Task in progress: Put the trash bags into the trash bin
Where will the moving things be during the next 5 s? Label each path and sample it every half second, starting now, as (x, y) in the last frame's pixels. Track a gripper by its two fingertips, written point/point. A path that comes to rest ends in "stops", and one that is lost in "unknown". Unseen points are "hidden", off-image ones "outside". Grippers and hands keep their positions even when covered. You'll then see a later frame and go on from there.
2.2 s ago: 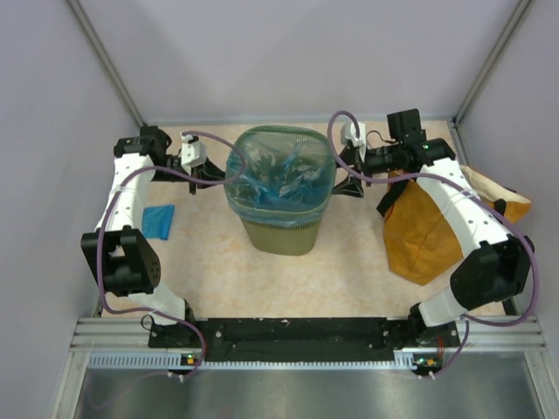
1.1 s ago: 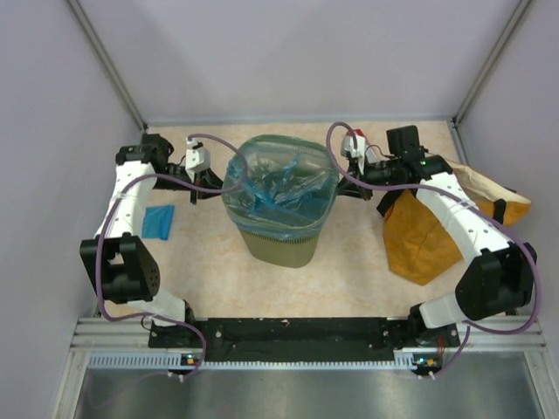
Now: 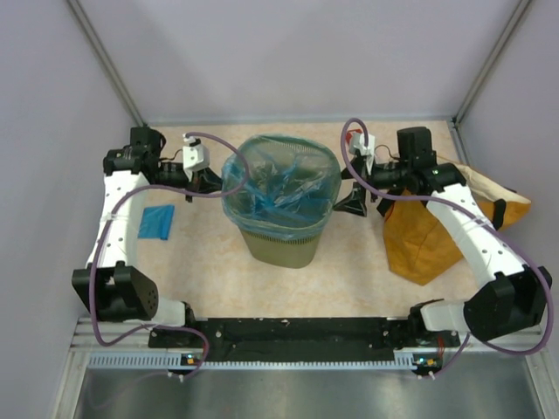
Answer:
olive green trash bin: (281, 199) (280, 202) (278, 206) (279, 207) (279, 207) (280, 208) (280, 211) stops
unfolded translucent blue trash bag: (281, 189) (280, 192) (278, 197) (279, 198) (279, 199) (280, 199) (280, 202) stops
robot's left gripper: (229, 187)/(229, 187) (231, 188)/(231, 188) (229, 188)/(229, 188) (232, 197)/(232, 197) (232, 201)/(232, 201) (226, 189)/(227, 196) (223, 193)/(226, 204) (223, 197)/(225, 204) (227, 203)/(227, 203) (225, 206)/(225, 206) (224, 209)/(224, 209)
robot's right gripper: (333, 207)/(337, 178) (329, 202)/(330, 187) (329, 194)/(329, 193) (333, 201)/(333, 201) (334, 208)/(334, 207) (337, 219)/(341, 197) (332, 218)/(333, 202) (331, 210)/(331, 210) (337, 209)/(337, 208) (339, 212)/(339, 212) (339, 217)/(339, 217)

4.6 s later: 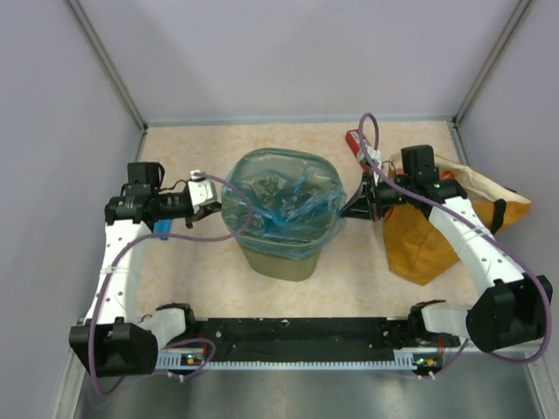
robot's left gripper: (224, 208)/(224, 208) (219, 204)/(219, 205) (212, 176)/(217, 207) (226, 182)/(228, 215) (227, 197)/(228, 203) (229, 204)/(229, 204) (231, 211)/(231, 211) (231, 214)/(231, 214) (230, 210)/(230, 210) stops
robot's right gripper: (339, 214)/(339, 213) (339, 217)/(339, 217) (335, 201)/(335, 201) (334, 198)/(334, 198) (335, 199)/(335, 199) (335, 201)/(335, 200) (334, 212)/(334, 211) (334, 215)/(334, 215) (340, 224)/(346, 193) (331, 207)/(332, 197) (332, 207)/(332, 206)

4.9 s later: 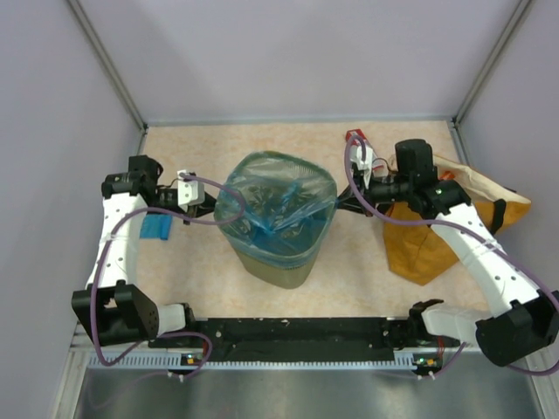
olive green trash bin: (276, 217) (277, 222) (277, 223) (282, 229) (283, 231) (281, 229) (276, 219) (273, 211) (269, 205) (264, 206) (261, 207)
unfolded translucent blue trash bag: (276, 209) (277, 217) (278, 218) (281, 223) (282, 225) (279, 224) (275, 214) (272, 205) (268, 199) (264, 201) (260, 203)
robot's left gripper: (228, 207)/(228, 207) (230, 217)/(230, 217) (231, 218)/(231, 218) (228, 207)/(231, 237) (223, 200)/(228, 234) (233, 212)/(235, 244) (237, 205)/(238, 232) (235, 202)/(237, 225) (229, 207)/(231, 221) (227, 209)/(227, 209) (219, 201)/(219, 201)
robot's right gripper: (331, 205)/(331, 205) (333, 218)/(333, 217) (332, 228)/(333, 219) (339, 249)/(343, 221) (337, 246)/(340, 214) (327, 244)/(328, 219) (317, 231)/(319, 210) (312, 222)/(315, 203) (314, 214)/(316, 198) (324, 210)/(327, 200) (341, 216)/(341, 216)

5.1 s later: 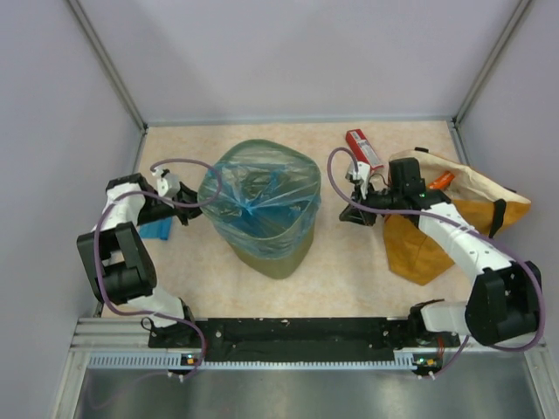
olive green trash bin: (260, 207) (266, 204) (267, 207) (270, 209) (273, 210) (273, 210) (273, 210) (273, 212) (272, 212) (269, 209) (262, 206)
unfolded translucent blue trash bag: (259, 203) (266, 197) (267, 200) (270, 202) (273, 203) (273, 203) (273, 203) (273, 205) (272, 205) (269, 203) (262, 200)
robot's left gripper: (219, 201)/(219, 201) (221, 200)/(224, 213) (223, 208)/(227, 222) (224, 211)/(226, 221) (226, 217)/(227, 219) (227, 217)/(227, 219) (226, 217)/(227, 218) (226, 217)/(227, 218) (224, 211)/(224, 216) (222, 212)/(222, 214) (214, 197)/(218, 219)
robot's right gripper: (340, 218)/(340, 216) (327, 236)/(331, 213) (314, 234)/(314, 216) (313, 225)/(313, 225) (322, 223)/(320, 219) (326, 227)/(321, 219) (325, 219)/(322, 213) (324, 215)/(324, 215) (323, 218)/(322, 218) stops

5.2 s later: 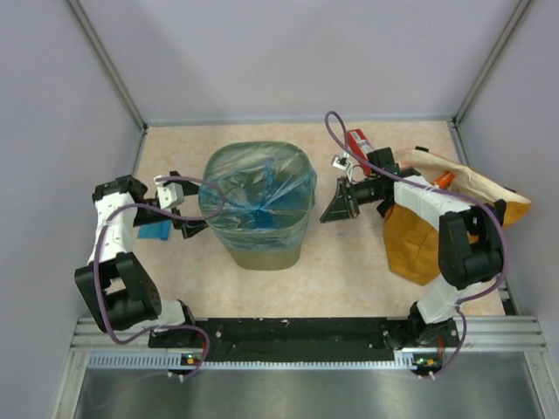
olive green trash bin: (259, 204) (259, 204) (258, 204) (258, 205) (257, 203) (254, 201) (248, 200) (239, 202) (233, 204) stops
unfolded translucent blue trash bag: (258, 198) (258, 198) (257, 197) (256, 197) (256, 196) (253, 195) (248, 195) (239, 197) (233, 198) (229, 197) (228, 197)
robot's left gripper: (209, 192)/(216, 221) (211, 199)/(216, 222) (211, 202)/(217, 224) (212, 206)/(218, 227) (214, 215)/(214, 215) (205, 213)/(205, 213) (202, 213)/(202, 213) (191, 205)/(195, 216) (177, 192)/(191, 222) (166, 195)/(179, 226) (155, 194)/(171, 225)
robot's right gripper: (321, 220)/(321, 220) (319, 216)/(317, 210) (313, 197)/(308, 190) (305, 193)/(304, 192) (306, 193)/(306, 193) (309, 192)/(309, 192) (306, 197)/(306, 197) (307, 200)/(307, 199) (309, 200)/(311, 189) (305, 199)/(309, 183) (288, 161)/(301, 137)

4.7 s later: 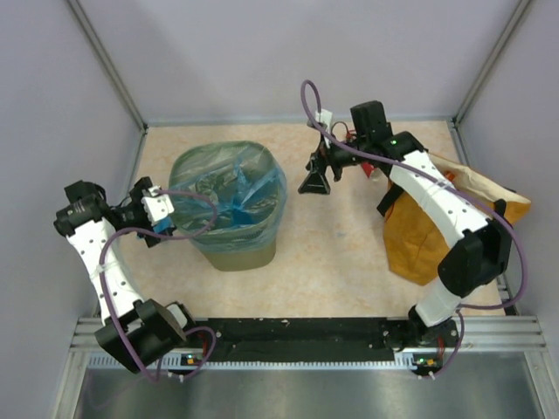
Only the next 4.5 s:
olive green trash bin: (229, 204) (229, 204) (238, 209) (255, 210) (269, 201) (280, 193) (299, 187) (311, 185) (319, 180) (319, 180)
unfolded translucent blue trash bag: (228, 197) (228, 197) (238, 202) (255, 202) (269, 194) (280, 185) (300, 180) (312, 177) (321, 170) (321, 170)
robot's left gripper: (164, 195)/(177, 226) (144, 190)/(163, 221) (134, 184)/(157, 214) (139, 177)/(165, 206) (182, 181)/(201, 216) (204, 180)/(215, 209) (221, 164)/(233, 194) (229, 163)/(240, 193) (251, 164)/(257, 192) (261, 157)/(268, 177)
robot's right gripper: (299, 191)/(306, 169) (269, 166)/(284, 142) (268, 177)/(280, 163) (283, 155)/(284, 154) (295, 143)/(296, 142) (308, 134)/(308, 134) (319, 131)/(320, 130) (323, 124)/(324, 123) (322, 125)/(330, 106) (322, 124)/(331, 104)

